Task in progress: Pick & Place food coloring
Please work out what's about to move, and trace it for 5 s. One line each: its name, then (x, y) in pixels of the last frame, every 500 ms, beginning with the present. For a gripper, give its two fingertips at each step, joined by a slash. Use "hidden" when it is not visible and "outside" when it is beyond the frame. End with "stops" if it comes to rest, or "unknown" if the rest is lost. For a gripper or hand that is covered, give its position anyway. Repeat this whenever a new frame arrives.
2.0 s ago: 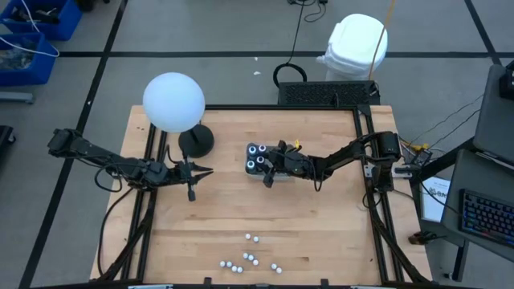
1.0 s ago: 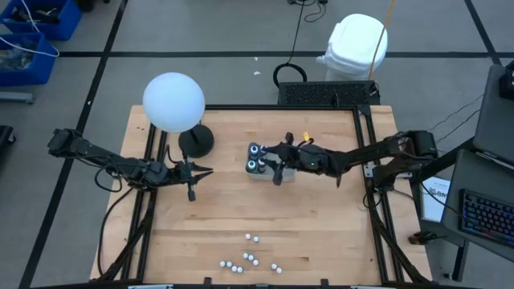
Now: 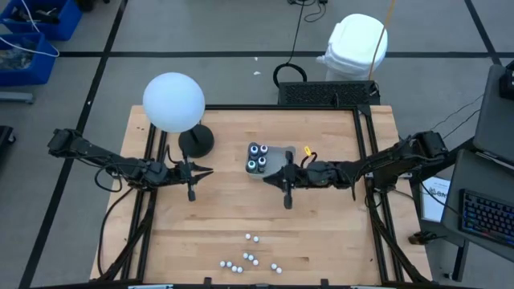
robot's right gripper: (262, 178)/(262, 178) (265, 195)/(265, 195) (275, 192)/(275, 192) (278, 193)/(278, 193) (281, 188)/(281, 188) (281, 183)/(281, 183) (282, 180)/(282, 180) (282, 179)/(282, 179) (274, 194)/(274, 194) (273, 209)/(273, 209) (285, 212)/(285, 212)

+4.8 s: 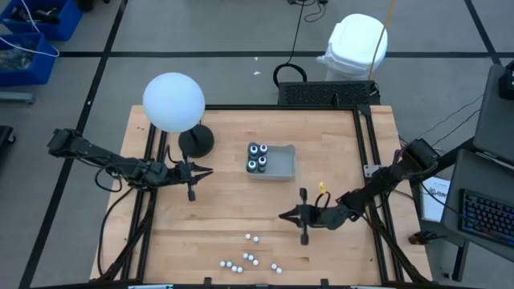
robot's left gripper: (214, 170)/(215, 172) (214, 170)/(215, 172) (214, 170)/(215, 172) (214, 170)/(215, 172) (214, 170)/(215, 172) (214, 170)/(215, 172) (214, 170)/(215, 172) (214, 170)/(215, 172) (214, 170)/(215, 172) (214, 174)/(214, 176) (212, 205)/(212, 206)
robot's right gripper: (278, 216)/(278, 216) (296, 200)/(296, 200) (310, 187)/(310, 187) (312, 183)/(312, 183) (314, 180)/(314, 180) (318, 176)/(318, 176) (319, 173)/(319, 173) (328, 166)/(328, 166) (328, 191)/(328, 191) (327, 187)/(327, 187) (328, 185)/(328, 185)

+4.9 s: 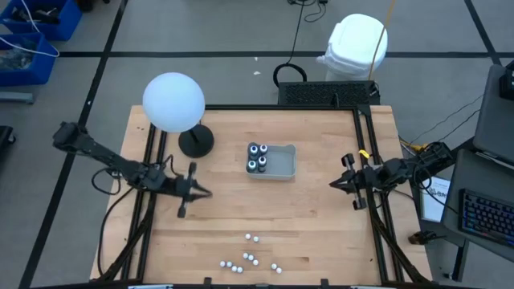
robot's left gripper: (214, 196)/(213, 198) (215, 220)/(215, 220) (223, 243)/(223, 243) (224, 256)/(224, 258) (225, 257)/(224, 264) (224, 261)/(221, 276) (223, 255)/(220, 270) (222, 259)/(219, 274) (224, 257)/(222, 272) stops

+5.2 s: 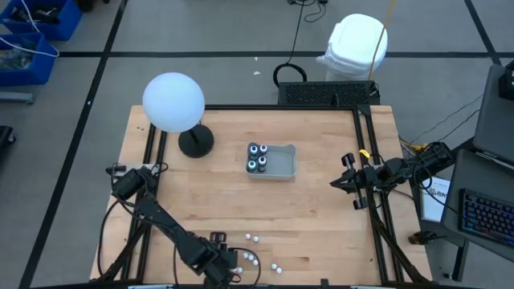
robot's left gripper: (225, 256)/(223, 270) (224, 257)/(223, 266) (219, 258)/(218, 262) (225, 245)/(224, 249) (241, 226)/(240, 231) (249, 221)/(248, 226) (249, 233)/(246, 240) stops

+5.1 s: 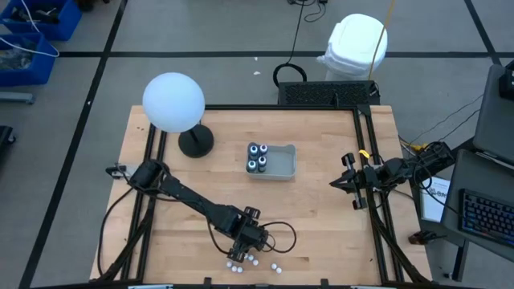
robot's left gripper: (253, 232)/(248, 243) (252, 233)/(248, 242) (250, 236)/(248, 239) (252, 229)/(250, 233) (256, 222)/(254, 227) (257, 200)/(255, 204) (263, 183)/(261, 187) (268, 169)/(267, 173) (271, 155)/(271, 159) (275, 141)/(274, 145) (281, 147)/(281, 151)

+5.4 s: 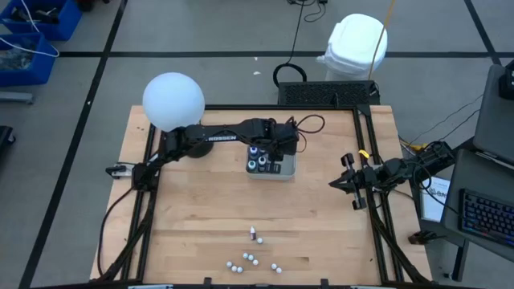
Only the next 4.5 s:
robot's left gripper: (282, 151)/(281, 155) (283, 156)/(283, 159) (282, 157)/(281, 160) (279, 159)/(279, 162) (280, 157)/(279, 161) (280, 156)/(279, 160) (280, 155)/(279, 160) (280, 154)/(280, 160) (280, 143)/(279, 149) (259, 135)/(258, 138)

